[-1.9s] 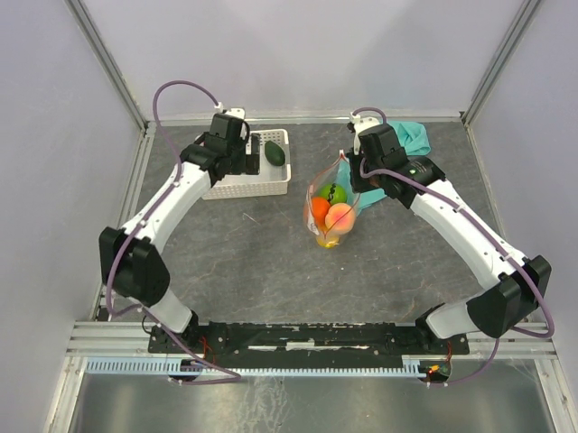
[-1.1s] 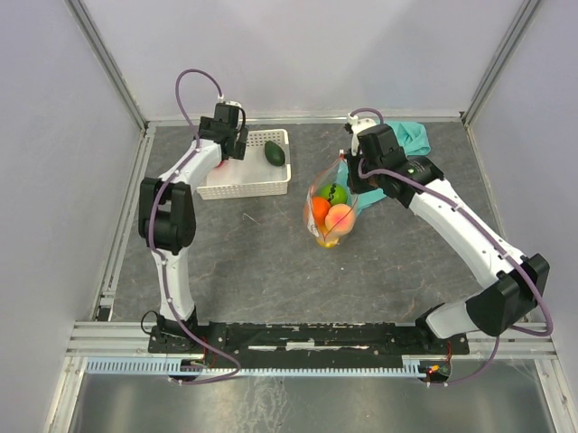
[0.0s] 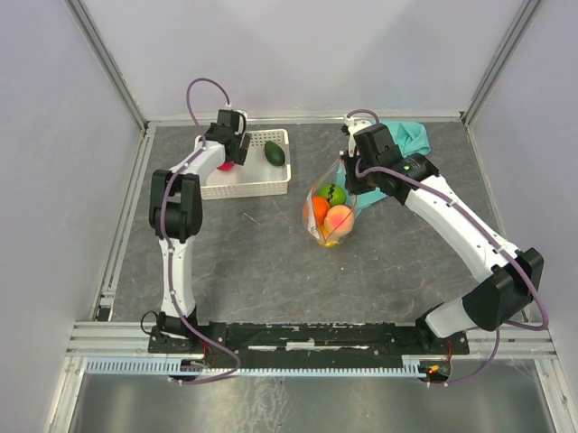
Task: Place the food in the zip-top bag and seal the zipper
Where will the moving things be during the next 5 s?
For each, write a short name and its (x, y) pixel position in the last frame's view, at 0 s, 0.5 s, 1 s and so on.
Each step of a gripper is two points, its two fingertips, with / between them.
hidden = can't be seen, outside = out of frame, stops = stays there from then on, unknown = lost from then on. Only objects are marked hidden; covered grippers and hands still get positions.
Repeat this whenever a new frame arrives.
red apple: (226, 161) (230, 150) (258, 154) (292, 168) (327, 182) (328, 189) (324, 184) (320, 188) (312, 202) (311, 207) (308, 207)
clear zip-top bag with red zipper: (330, 204) (328, 203) (328, 203) (328, 203) (328, 203) (327, 203) (324, 202) (322, 201) stops
yellow lemon: (328, 237) (328, 237) (328, 237) (328, 237) (328, 237) (327, 236) (323, 235) (319, 234) (320, 234) (320, 235) (316, 238)
robot's left gripper: (214, 153)/(236, 159) (221, 142)/(246, 143) (249, 145)/(271, 144) (293, 149)/(312, 158) (326, 172)/(342, 191) (325, 181)/(343, 200) (314, 171)/(337, 186) (315, 168)/(339, 182) (312, 167)/(339, 179) (298, 173)/(326, 183) (289, 207)/(307, 210)

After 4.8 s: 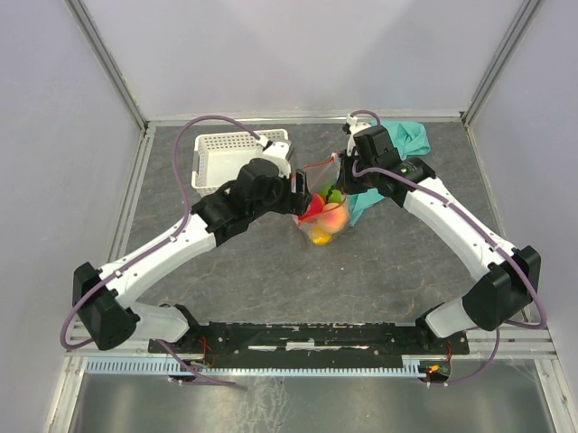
red apple: (311, 207) (305, 207) (300, 208) (312, 198) (324, 193) (334, 191) (340, 191) stops
clear zip-top bag with red zipper: (321, 200) (315, 204) (310, 208) (315, 203) (321, 200) (327, 198) stops
peach: (332, 217) (327, 221) (321, 225) (323, 222) (326, 220) (331, 219) stops
orange: hidden hidden (292, 221) (298, 216) (305, 211) (312, 207) (316, 204) stops
yellow lemon: (321, 235) (310, 241) (300, 247) (304, 242) (309, 238) (314, 236) stops
robot's left gripper: (286, 192)/(311, 197) (302, 214)/(302, 214) (315, 201)/(315, 201) (316, 212)/(316, 212) (313, 206)/(313, 206) (313, 203)/(313, 203) (304, 198)/(314, 200) (264, 164)/(287, 163) (251, 167)/(275, 158) (261, 167)/(279, 153) (269, 162)/(281, 150)
robot's right gripper: (337, 186)/(337, 186) (337, 186)/(337, 186) (343, 183)/(343, 183) (338, 188)/(338, 188) (353, 180)/(353, 180) (357, 178)/(357, 178) (357, 179)/(357, 179) (355, 178)/(355, 178) stops

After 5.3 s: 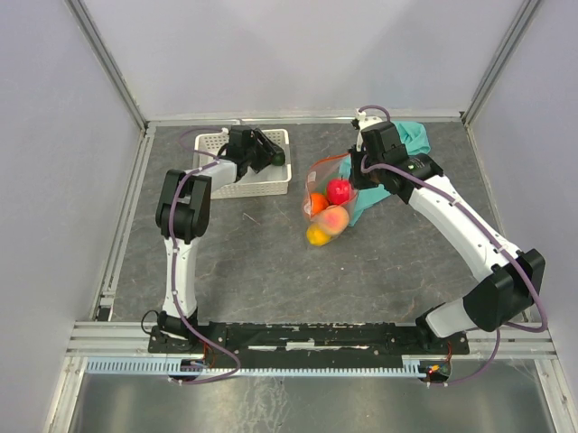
red apple: (339, 191) (339, 191) (338, 191) (337, 191) (337, 191) (337, 191) (336, 191) (335, 191) (333, 194) (328, 200) (320, 210)
dark green avocado: (275, 153) (269, 151) (262, 137) (292, 151) (319, 172) (322, 189) (316, 198) (310, 201) hidden hidden hidden
clear zip-top bag with red zipper: (329, 198) (329, 198) (329, 198) (328, 198) (328, 198) (327, 198) (326, 198) (326, 198) (321, 201) (315, 205) (307, 211)
peach: (333, 219) (334, 219) (333, 219) (332, 219) (332, 219) (333, 220) (334, 220) (334, 220) (327, 222) (314, 226) (300, 232)
orange: (316, 204) (316, 204) (315, 204) (315, 204) (314, 204) hidden hidden (316, 204) (313, 206) (309, 209) (299, 213)
yellow lemon: (318, 235) (318, 235) (318, 235) (318, 235) (318, 235) (318, 235) (318, 235) (319, 235) (311, 236) (298, 239) (282, 241)
robot's left gripper: (270, 161)/(280, 150) (263, 157)/(276, 148) (258, 146)/(271, 139) (286, 157)/(302, 159) (311, 173)/(329, 181) (306, 193)/(326, 201) (301, 191)/(327, 202) (289, 205)/(314, 215) (294, 214)/(313, 224) (296, 213)/(296, 213) (276, 217)/(276, 217)
robot's right gripper: (351, 179)/(351, 179) (350, 180)/(350, 180) (348, 180)/(348, 180) (347, 179)/(347, 179) (345, 179)/(345, 179) (346, 182)/(346, 182) (344, 182)/(344, 182) (343, 182)/(343, 182) (342, 180)/(342, 180) (341, 177)/(344, 177) (350, 167)/(372, 159)

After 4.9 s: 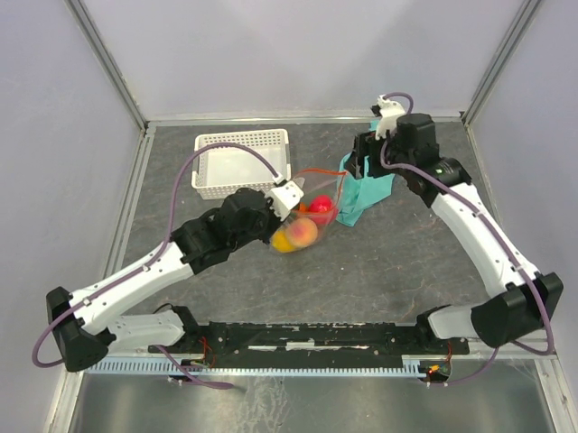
red apple: (322, 209) (311, 214) (310, 216) (309, 216) (314, 217) (320, 219) (324, 221) (324, 224) (323, 226) (323, 228) (328, 228)
dark green avocado: hidden (280, 206) (278, 207) (275, 207) (282, 207) (292, 207) (298, 209) (299, 211) (298, 214) (299, 215) (303, 217)
clear zip-top bag with red zipper: (309, 210) (297, 213) (295, 215) (292, 214) (298, 216) (306, 218) (311, 220) (311, 223) (310, 226) (310, 228) (313, 230)
peach: (302, 232) (288, 234) (286, 236) (284, 236) (287, 235) (293, 234) (295, 234) (294, 236) (293, 238) (293, 240) (299, 243)
orange: (301, 213) (289, 214) (286, 216) (286, 216) hidden hidden hidden hidden hidden hidden hidden
yellow lemon: (284, 241) (272, 240) (271, 243) (269, 242) hidden hidden hidden hidden hidden hidden hidden
small brown fruit: hidden (301, 235) (301, 237) (299, 237) (304, 239) (311, 242) (315, 245) (314, 247) (313, 249) (314, 250) (322, 250)
robot's left gripper: (280, 215)/(280, 215) (263, 215)/(263, 215) (263, 218)/(263, 218) (257, 219)/(257, 219) (241, 213)/(241, 213) (234, 202)/(250, 216) (271, 179)/(282, 201) (322, 180)/(326, 204) (339, 195)/(339, 206) (338, 202)/(338, 202) (329, 202)/(329, 202)
robot's right gripper: (345, 165)/(366, 159) (345, 191)/(359, 170) (330, 198)/(337, 177) (321, 194)/(322, 187) (330, 187)/(330, 187) (333, 197)/(333, 197) (334, 202)/(334, 202) (331, 206)/(331, 206) (331, 209)/(331, 209) stops

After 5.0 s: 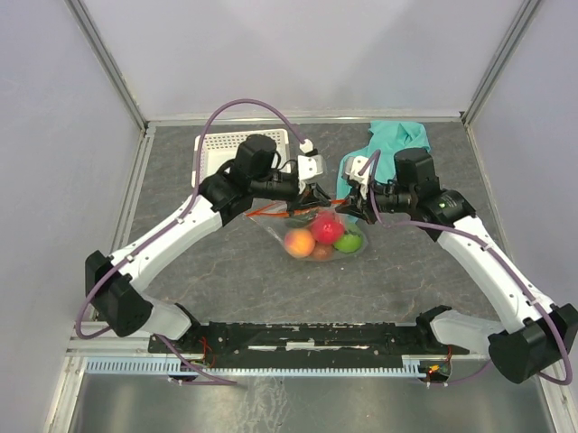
red apple: (328, 228) (331, 227) (331, 226) (333, 224) (339, 224) (342, 225) (338, 227) (328, 223) (309, 209) stops
dark green avocado: (303, 217) (304, 222) (304, 223) (304, 223) (307, 224) (309, 225) (306, 227) (297, 229) (281, 223) stops
clear zip-top bag with red zipper: (312, 230) (315, 232) (316, 231) (318, 231) (322, 232) (325, 233) (320, 234) (311, 235) (301, 222) stops
peach: (299, 243) (303, 245) (305, 245) (308, 245) (314, 246) (317, 247) (312, 249) (308, 247) (294, 235) stops
orange: hidden (317, 230) (318, 230) (320, 230) (325, 231) (329, 232) (325, 233) (319, 234) hidden hidden hidden
yellow lemon: hidden hidden hidden (305, 248) (307, 250) (308, 252) (304, 255) (298, 259) stops
small green striped melon: (348, 240) (350, 236) (350, 234) (352, 233) (356, 233) (358, 234) (353, 237) (345, 240) (332, 232) stops
small brown fruit: (322, 250) (326, 249) (327, 248) (330, 247) (335, 248) (338, 250) (333, 252) (327, 253) (316, 243) stops
robot's left gripper: (330, 202)/(330, 202) (311, 210)/(311, 210) (294, 218)/(294, 218) (281, 223)/(281, 223) (272, 229)/(272, 229) (264, 231)/(264, 231) (260, 234)/(260, 234) (256, 235)/(256, 235) (237, 224)/(243, 227) (212, 209)/(242, 215) (179, 211)/(212, 207)
robot's right gripper: (336, 208)/(336, 208) (338, 208)/(338, 208) (339, 205)/(339, 205) (343, 201)/(343, 201) (351, 199)/(351, 199) (356, 198)/(356, 198) (353, 201)/(353, 201) (344, 203)/(344, 203) (327, 187)/(331, 185) (338, 174)/(364, 166) (401, 193)/(436, 197)

